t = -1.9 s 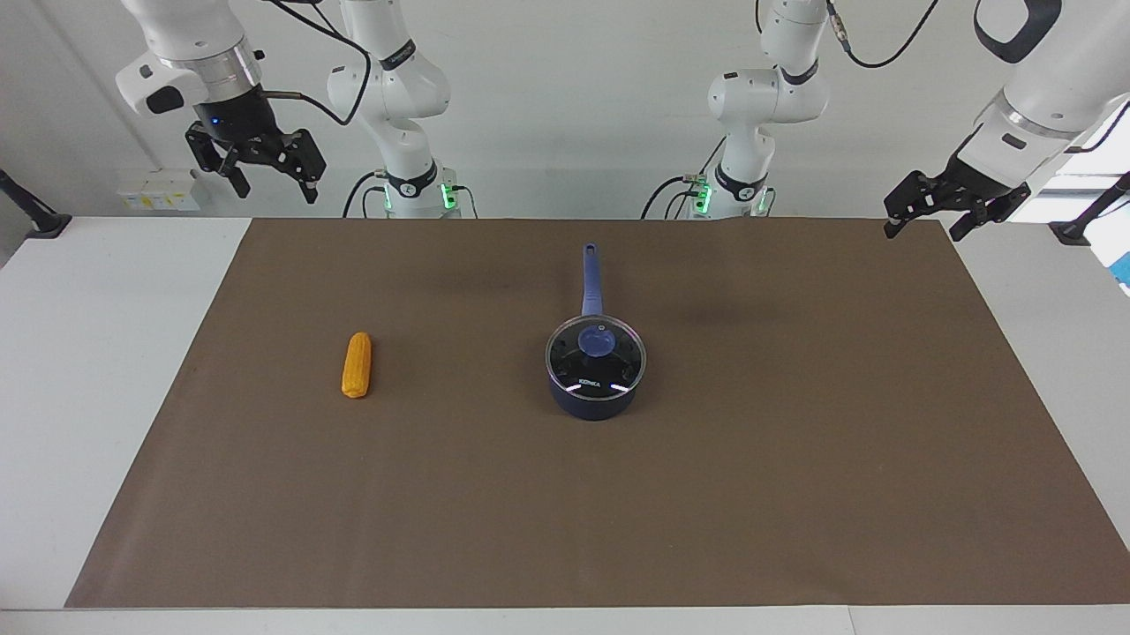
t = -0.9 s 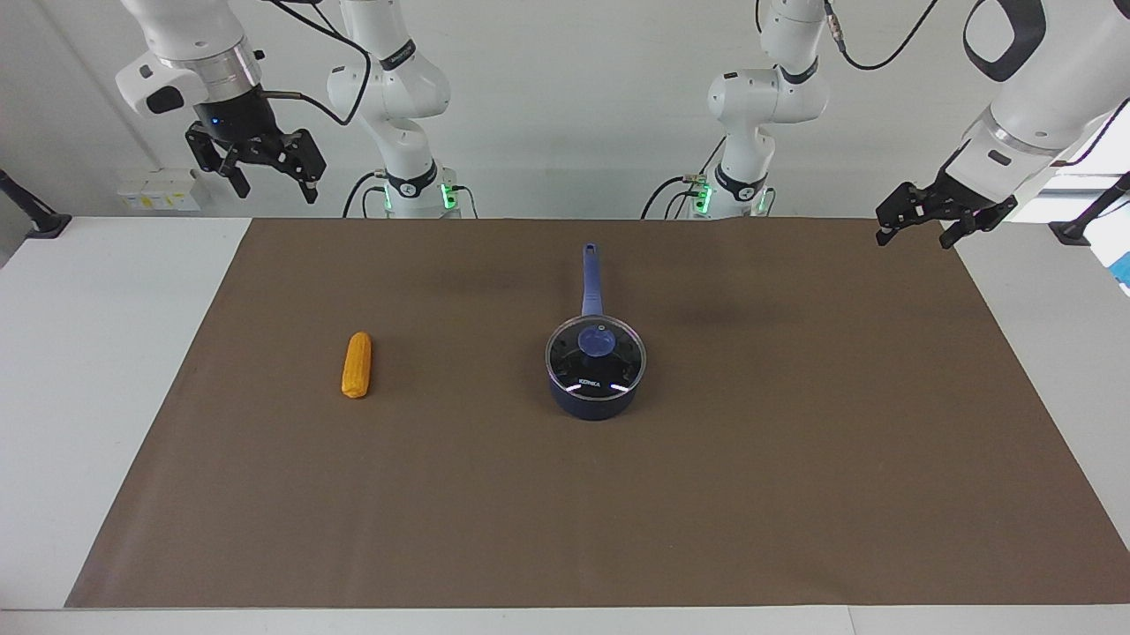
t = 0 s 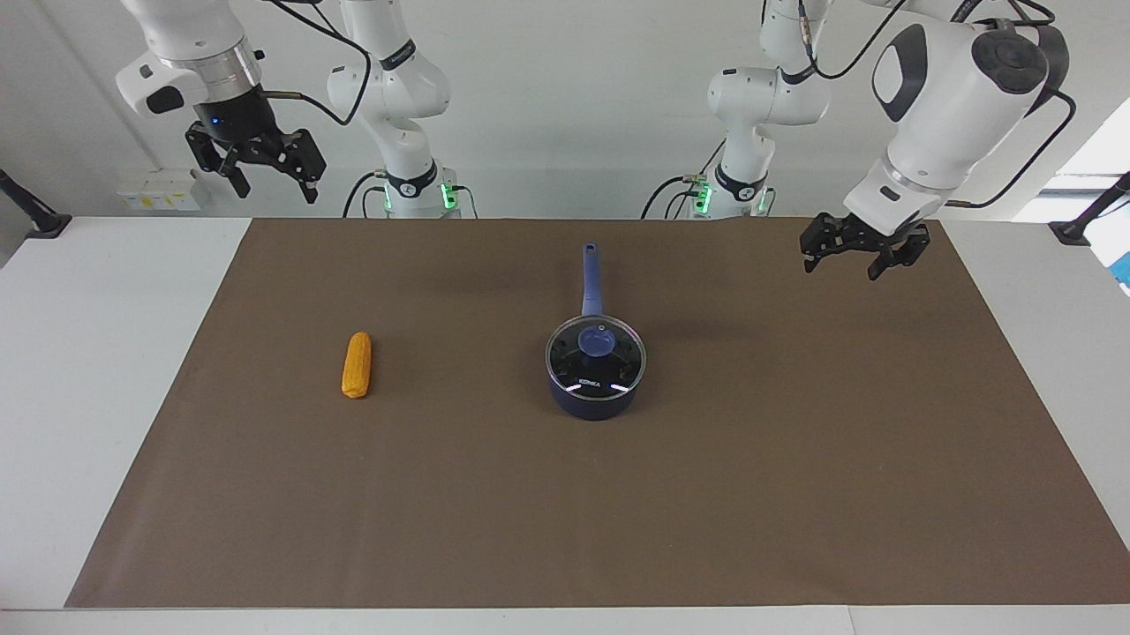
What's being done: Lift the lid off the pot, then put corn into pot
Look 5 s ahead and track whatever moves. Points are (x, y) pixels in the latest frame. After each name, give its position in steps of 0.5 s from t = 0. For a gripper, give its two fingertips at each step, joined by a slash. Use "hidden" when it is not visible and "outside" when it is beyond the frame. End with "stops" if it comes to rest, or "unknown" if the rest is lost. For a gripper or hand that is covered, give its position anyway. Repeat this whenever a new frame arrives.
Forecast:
glass lid with blue knob: (595, 355) (595, 355) (595, 355) (595, 355) (595, 355) (595, 355) (595, 355) (592, 356) (597, 356) (641, 357) (701, 359)
robot's left gripper: (813, 269)/(872, 275) (755, 287)/(813, 293) (682, 315)/(737, 316) (624, 334)/(676, 332) (585, 343)/(636, 339) (567, 345)/(617, 340) (568, 346)/(616, 341) (576, 348)/(610, 344) (582, 346)/(617, 342) (617, 338)/(654, 333) (710, 345)/(748, 343)
robot's right gripper: (247, 193)/(310, 199) (247, 193)/(310, 199) (247, 193)/(310, 199) (247, 193)/(310, 199) (247, 193)/(310, 199) (247, 193)/(310, 199) (247, 193)/(310, 199) (247, 193)/(310, 199) (246, 203)/(309, 209) (284, 322)/(340, 326) (315, 363)/(366, 361)

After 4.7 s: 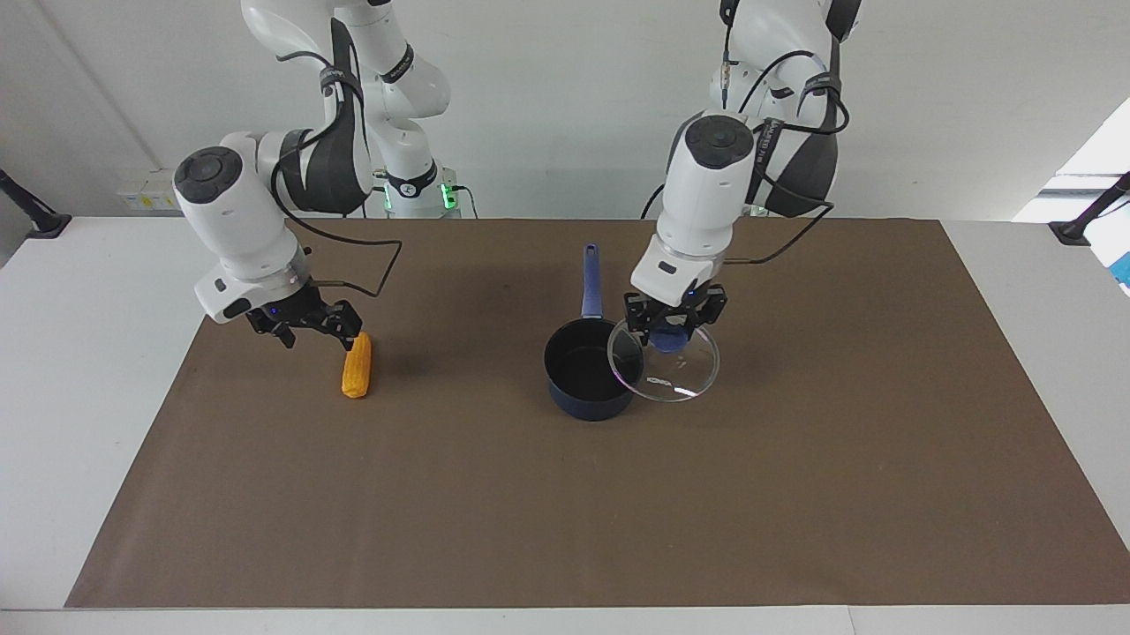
glass lid with blue knob: (664, 358) (721, 360) (782, 344) (798, 322) stops
yellow corn cob: (357, 365) (357, 365) (357, 365) (357, 365) (351, 358) (366, 339) (432, 320) (530, 322) (586, 346) (596, 363) (594, 366)
robot's left gripper: (649, 342)/(686, 338) (736, 342)/(774, 341) (778, 328)/(815, 328) (785, 309)/(819, 310) (791, 299)/(822, 300) (791, 302)/(830, 304) (801, 309)/(847, 312) (826, 304)/(877, 305) (877, 301)/(935, 301) (921, 295)/(980, 295) (909, 267)/(969, 266)
robot's right gripper: (295, 346)/(349, 349) (322, 368)/(373, 366) (334, 382)/(381, 377) (337, 377)/(379, 372) (344, 375)/(364, 373) (345, 346)/(368, 342) (428, 327)/(451, 326) (533, 326)/(554, 326) (577, 365)/(598, 366) (585, 373)/(605, 373) (581, 374)/(601, 373)

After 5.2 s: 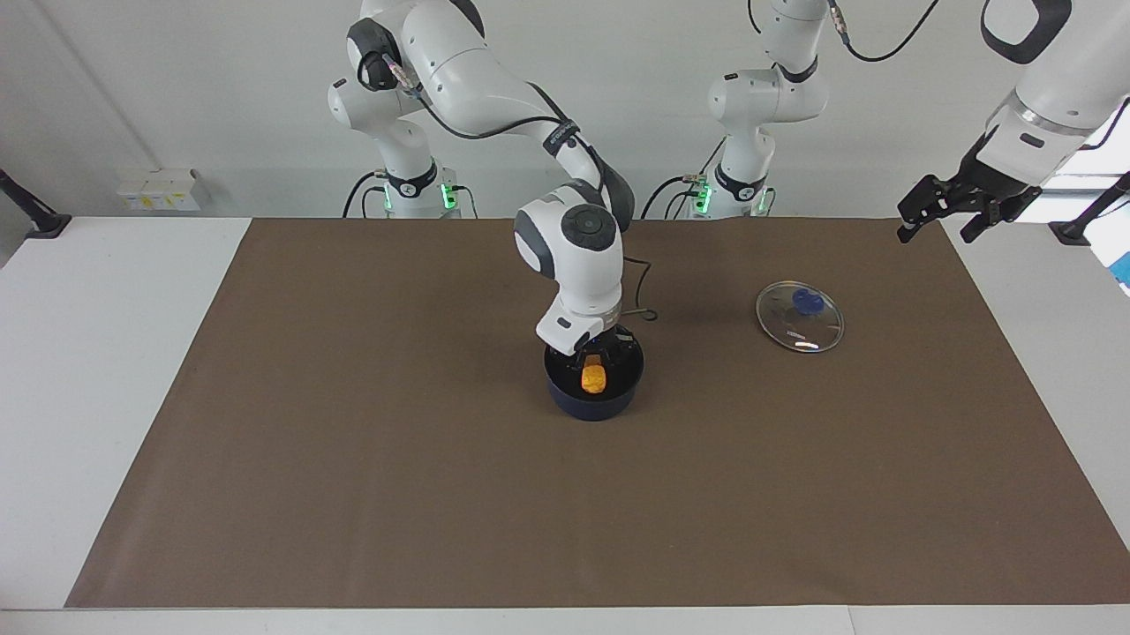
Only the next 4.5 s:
robot's left gripper: (906, 239)/(966, 238) (880, 234)/(941, 235) stops
robot's right gripper: (582, 376)/(602, 374) (577, 375)/(606, 372) (559, 362)/(609, 358) (445, 324)/(505, 321) (358, 272)/(421, 274) (285, 222)/(349, 228) (230, 198)/(296, 202) stops

